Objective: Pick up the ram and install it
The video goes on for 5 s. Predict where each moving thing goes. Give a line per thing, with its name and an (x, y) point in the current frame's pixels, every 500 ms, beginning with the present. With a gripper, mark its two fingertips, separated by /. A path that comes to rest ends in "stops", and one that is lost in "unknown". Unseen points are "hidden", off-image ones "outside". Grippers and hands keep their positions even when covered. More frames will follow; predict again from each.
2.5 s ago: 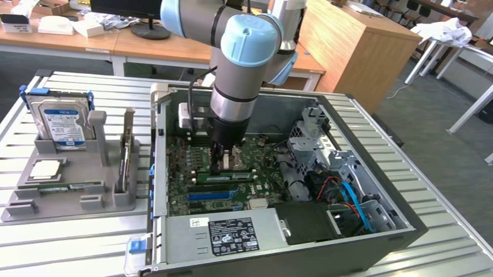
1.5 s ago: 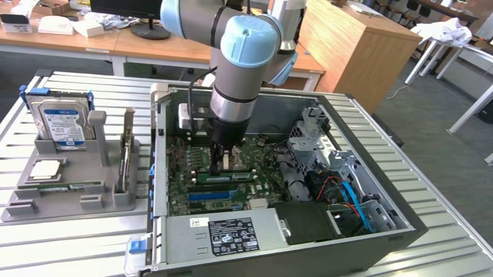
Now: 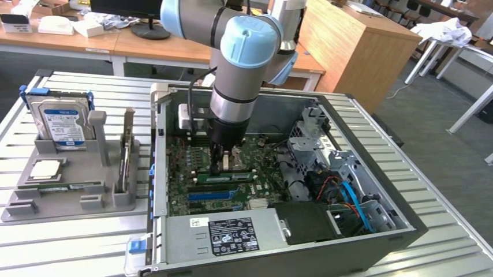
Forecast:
gripper: (214, 176)/(214, 176) (214, 176)/(214, 176) (214, 176)/(214, 176) (214, 176)/(214, 176) (214, 175)/(214, 175) (214, 173)/(214, 173) (215, 169)/(215, 169) (216, 165)/(216, 165) (219, 151)/(219, 151) (220, 147)/(220, 147) (220, 144)/(220, 144)

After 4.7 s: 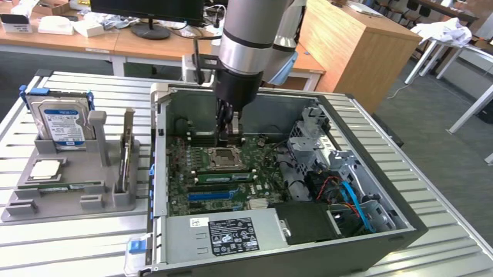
gripper: (220, 146)/(220, 146) (221, 143)/(221, 143) (221, 139)/(221, 139) (222, 136)/(222, 136) (223, 133)/(223, 133) (223, 131)/(223, 131) (223, 130)/(223, 131) (224, 130)/(224, 130) (226, 130)/(226, 131) (230, 131)/(230, 131) (233, 131)/(233, 131)

